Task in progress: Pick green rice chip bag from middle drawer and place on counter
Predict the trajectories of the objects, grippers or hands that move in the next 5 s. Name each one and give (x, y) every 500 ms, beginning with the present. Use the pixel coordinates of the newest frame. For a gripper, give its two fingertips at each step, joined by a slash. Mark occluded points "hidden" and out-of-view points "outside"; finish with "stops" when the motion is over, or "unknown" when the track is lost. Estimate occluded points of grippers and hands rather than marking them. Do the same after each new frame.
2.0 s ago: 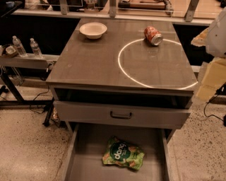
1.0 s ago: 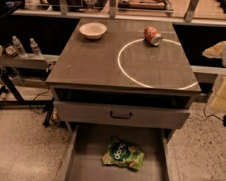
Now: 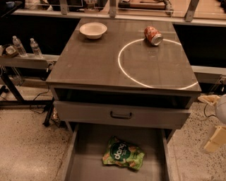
green rice chip bag: (123, 154) (123, 154) (123, 154) (123, 154) (123, 154) (123, 154) (123, 154) (123, 154) (123, 154) (126, 154) (128, 155)
robot gripper with yellow fingers: (198, 98)/(205, 151) (194, 111)/(195, 163) (185, 121)/(183, 171) (174, 130)/(170, 176) (162, 138)/(157, 180) (146, 140)/(137, 178) (136, 141)/(124, 176) (134, 142)/(120, 173) (133, 143)/(118, 169) (133, 146)/(122, 165) (133, 149)/(125, 162)

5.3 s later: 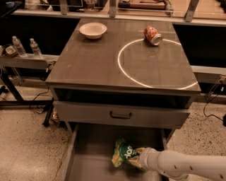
green rice chip bag: (130, 156) (139, 152) (148, 149) (159, 145) (170, 141) (185, 132) (198, 120) (204, 113) hidden hidden hidden
robot gripper with yellow fingers: (133, 151)/(128, 160) (142, 147)/(137, 157) (151, 142)/(147, 154) (163, 137)/(159, 149) (174, 132)/(170, 144) (190, 122)/(187, 135) (204, 109)/(201, 123) (209, 104)/(206, 118) outside outside outside

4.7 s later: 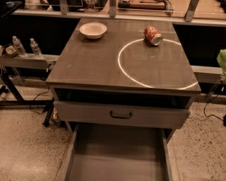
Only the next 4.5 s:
green rice chip bag: hidden hidden (192, 58) (177, 58) (162, 60) (147, 64) (137, 65) (134, 64) stops
robot gripper with yellow fingers: outside outside (198, 43)/(195, 57) (182, 44)/(180, 58) (166, 47)/(164, 60) (152, 51)/(150, 64) (141, 53)/(138, 67) (134, 45)/(133, 82) (138, 30)/(136, 81) (168, 8)/(165, 56)

